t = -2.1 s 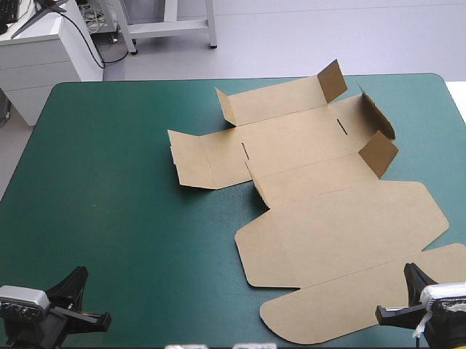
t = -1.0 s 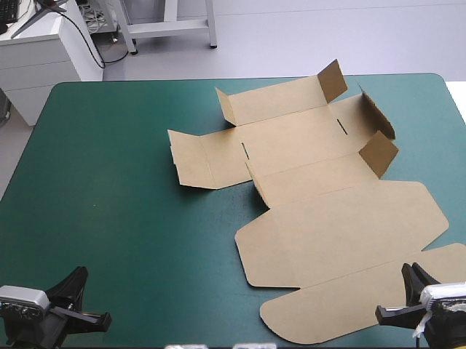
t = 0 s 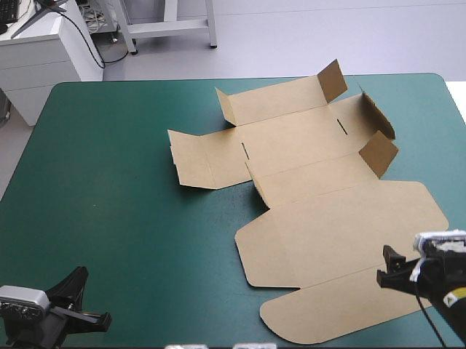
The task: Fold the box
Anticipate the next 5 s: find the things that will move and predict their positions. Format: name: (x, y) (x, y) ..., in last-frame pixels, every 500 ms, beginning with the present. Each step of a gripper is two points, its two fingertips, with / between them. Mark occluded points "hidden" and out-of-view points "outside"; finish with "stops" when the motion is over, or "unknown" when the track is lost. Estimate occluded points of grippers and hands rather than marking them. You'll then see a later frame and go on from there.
brown cardboard box: (323, 204) (323, 204) (323, 204) (323, 204) (324, 204) (314, 204) (261, 224) (241, 229) (237, 227) stops
right gripper: (387, 246)/(431, 244) (382, 164)/(420, 162) (377, 142)/(409, 140) (372, 151)/(396, 146) (376, 156)/(383, 154) (363, 152)/(367, 150) (280, 142)/(282, 139) (244, 155)/(244, 151) (240, 157)/(241, 146) (238, 156)/(251, 134) (266, 124)/(293, 110)

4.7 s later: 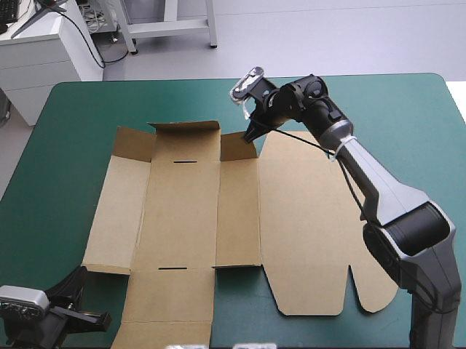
brown cardboard box: (237, 227) (237, 227) (237, 227) (237, 227) (237, 227) (237, 227) (238, 227) (240, 227) (243, 228) (247, 226) (249, 227)
left gripper: (79, 267)/(85, 268) (64, 265)/(101, 269) (54, 245)/(100, 249) (70, 222)/(111, 220) (88, 210)/(121, 206) (86, 218)/(111, 211) (101, 225)/(120, 219) (120, 232)/(135, 228) (126, 235)/(131, 232) (132, 200)/(137, 199) (157, 174)/(161, 175)
right gripper: (255, 134)/(276, 116) (274, 117)/(307, 106) (307, 166)/(344, 156) (340, 221)/(382, 212) (361, 259)/(403, 249) (366, 272)/(407, 260) (369, 274)/(409, 269) (372, 275)/(411, 278) (373, 280)/(411, 282) (369, 287)/(409, 286) (368, 290)/(407, 288)

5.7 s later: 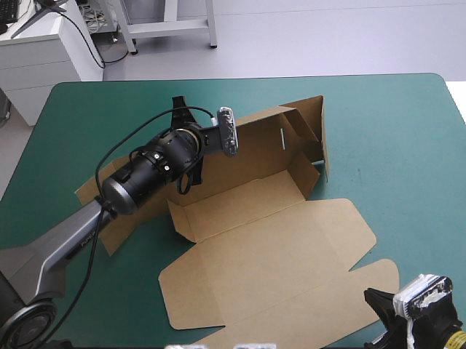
brown cardboard box: (251, 231) (250, 236) (244, 241) stops
left gripper: (198, 144)/(200, 148) (204, 158)/(204, 163) (205, 152)/(205, 156) (205, 154)/(205, 159) stops
right gripper: (366, 292)/(406, 289) (366, 292)/(406, 289) (366, 292)/(406, 289) (366, 292)/(406, 289) (366, 292)/(406, 289) (360, 289)/(400, 278) (376, 232)/(422, 233) (354, 106)/(390, 106) (350, 128)/(385, 131) (348, 152)/(382, 157) (351, 170)/(385, 173)

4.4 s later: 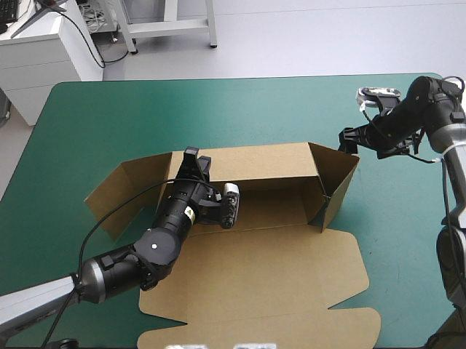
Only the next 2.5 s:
right gripper: (348, 149)/(382, 155) (350, 168)/(384, 170) (347, 186)/(379, 187) (332, 197)/(357, 195) (313, 197)/(331, 194) (294, 204)/(307, 202)

